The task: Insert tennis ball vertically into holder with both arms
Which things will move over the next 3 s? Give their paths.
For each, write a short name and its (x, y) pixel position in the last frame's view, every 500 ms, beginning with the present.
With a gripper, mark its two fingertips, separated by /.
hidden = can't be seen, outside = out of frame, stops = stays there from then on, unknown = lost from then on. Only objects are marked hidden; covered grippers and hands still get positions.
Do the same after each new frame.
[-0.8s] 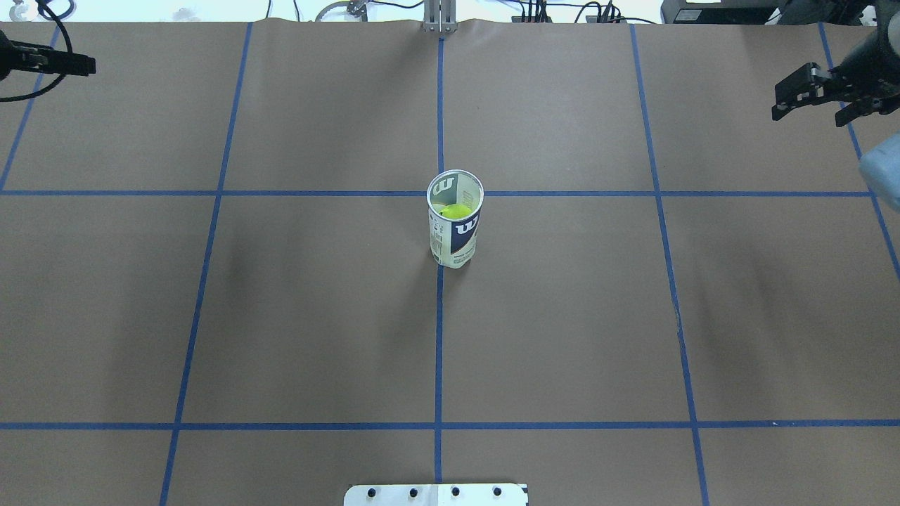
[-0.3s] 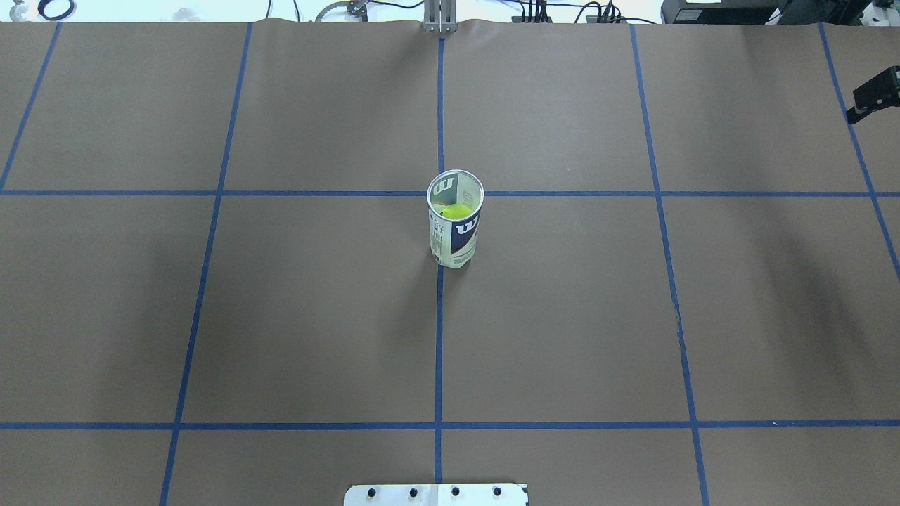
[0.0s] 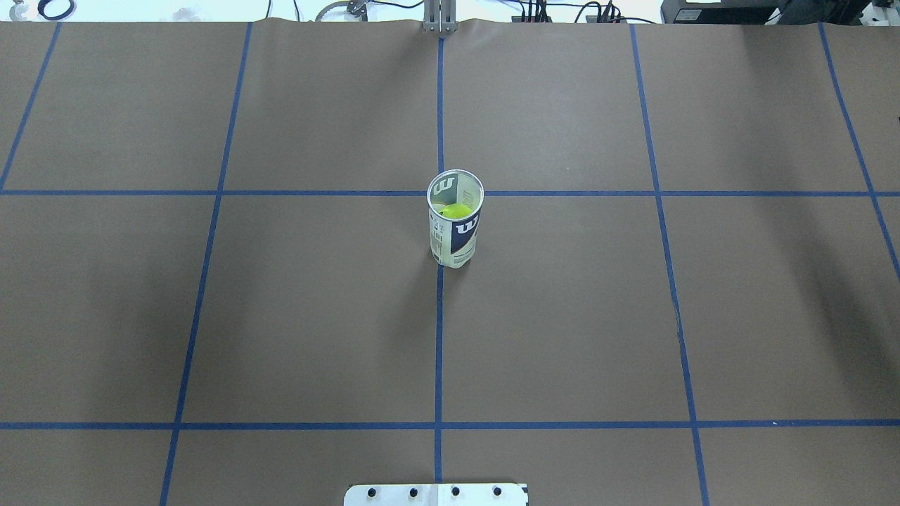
robot's right gripper: (896, 127)/outside outside outside stops

